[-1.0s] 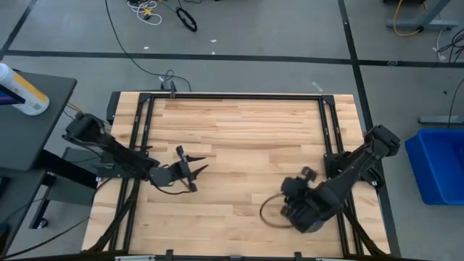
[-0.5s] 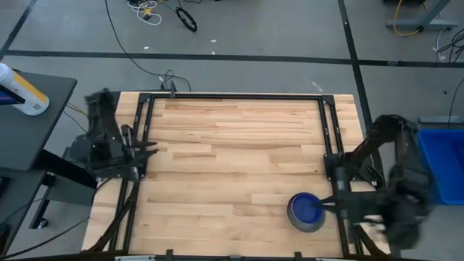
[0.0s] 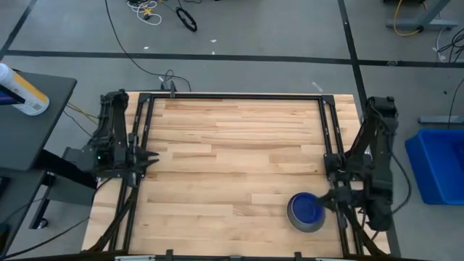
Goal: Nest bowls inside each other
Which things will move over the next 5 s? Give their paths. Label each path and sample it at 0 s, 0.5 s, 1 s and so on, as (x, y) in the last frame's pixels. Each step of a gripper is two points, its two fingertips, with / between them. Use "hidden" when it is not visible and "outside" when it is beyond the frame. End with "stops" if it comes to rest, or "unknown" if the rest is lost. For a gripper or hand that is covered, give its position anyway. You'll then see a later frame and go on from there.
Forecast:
robot's left gripper: (158, 154)/(158, 159) (159, 158)/(159, 162) (159, 158)/(159, 163) (159, 158)/(159, 163) (164, 158)/(164, 162) (171, 153)/(172, 158) (171, 163)/(170, 168) (181, 154)/(181, 157) (184, 139)/(185, 142) (184, 145)/(184, 148) (179, 132)/(180, 135)
robot's right gripper: (311, 200)/(311, 200) (309, 211)/(308, 208) (280, 197)/(280, 197) (307, 176)/(307, 175) (293, 163)/(293, 163) (290, 162)/(290, 161) (290, 163)/(290, 163) (290, 163)/(290, 163) (288, 153)/(288, 153) (289, 158)/(289, 157) (292, 151)/(292, 150)

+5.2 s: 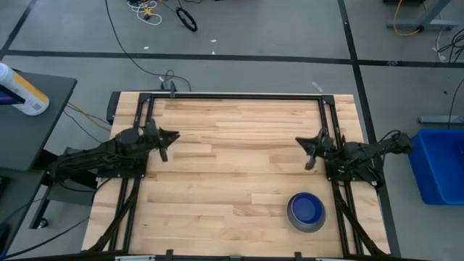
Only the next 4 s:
robot's right gripper: (294, 141)/(294, 141) (294, 134)/(294, 133) (285, 147)/(285, 147) stops

